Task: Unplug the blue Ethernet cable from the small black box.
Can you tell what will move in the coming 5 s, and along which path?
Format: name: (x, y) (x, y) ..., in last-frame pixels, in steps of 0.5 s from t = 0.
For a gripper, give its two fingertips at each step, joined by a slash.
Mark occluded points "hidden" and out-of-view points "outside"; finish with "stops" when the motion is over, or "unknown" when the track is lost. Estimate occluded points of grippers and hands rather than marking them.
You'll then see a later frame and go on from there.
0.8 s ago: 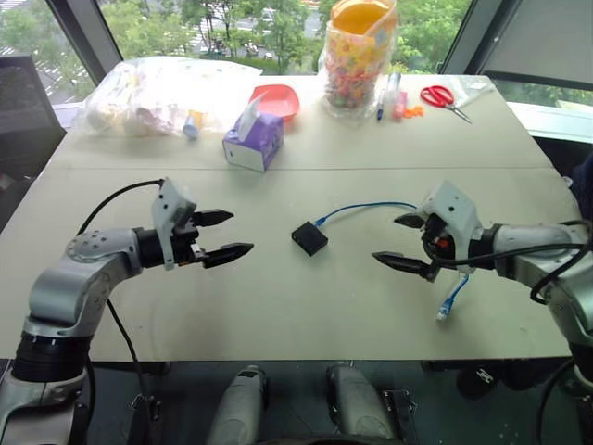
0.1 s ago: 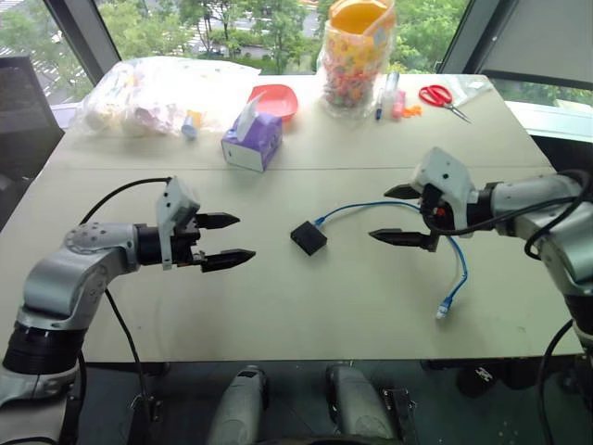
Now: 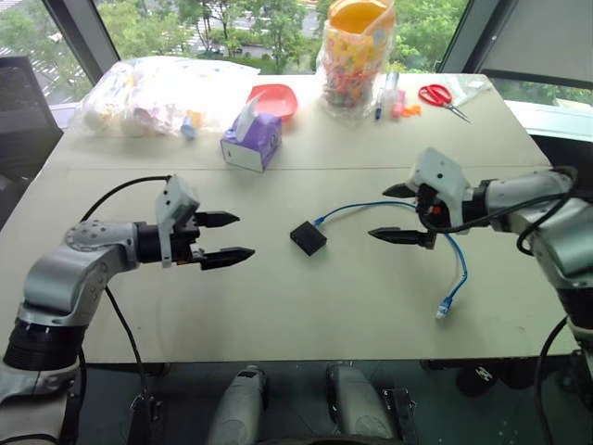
small black box: (309, 238) (303, 238) (298, 238) (289, 222) (277, 195) (262, 186) (254, 200) (254, 207) (258, 209) (257, 214) (256, 220)
blue Ethernet cable: (411, 235) (406, 234) (401, 232) (396, 227) (388, 217) (381, 217) (378, 226) (379, 232) (381, 233) (382, 236) (383, 241)
left gripper: (256, 250)/(241, 219) (254, 254)/(237, 222) (253, 258)/(233, 225) (258, 246)/(237, 215) (278, 212)/(257, 190) (284, 200)/(276, 188) (274, 215)/(269, 204) (272, 224)/(269, 213) (275, 227)/(271, 216) (275, 231)/(271, 220) (273, 238)/(270, 227)
right gripper: (367, 233)/(382, 193) (340, 232)/(344, 205) (312, 231)/(307, 218) (306, 215)/(304, 209) (298, 187)/(298, 180) (286, 184)/(285, 175) (292, 214)/(296, 181) (282, 227)/(289, 193) (274, 228)/(282, 203) (275, 230)/(282, 211) (278, 233)/(283, 220)

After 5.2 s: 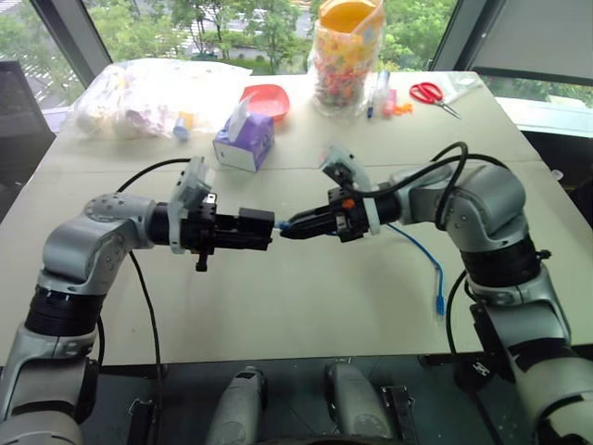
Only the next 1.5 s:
small black box: (256, 222) (254, 211) (277, 202) (272, 212)
blue Ethernet cable: (384, 243) (398, 232) (408, 231) (407, 230)
left gripper: (272, 240)/(270, 229) (271, 224)/(267, 215) (291, 206)/(279, 197) (295, 217)/(271, 197)
right gripper: (279, 234)/(284, 223) (309, 203)/(311, 196) (322, 189)/(326, 186) (323, 197)/(349, 182)

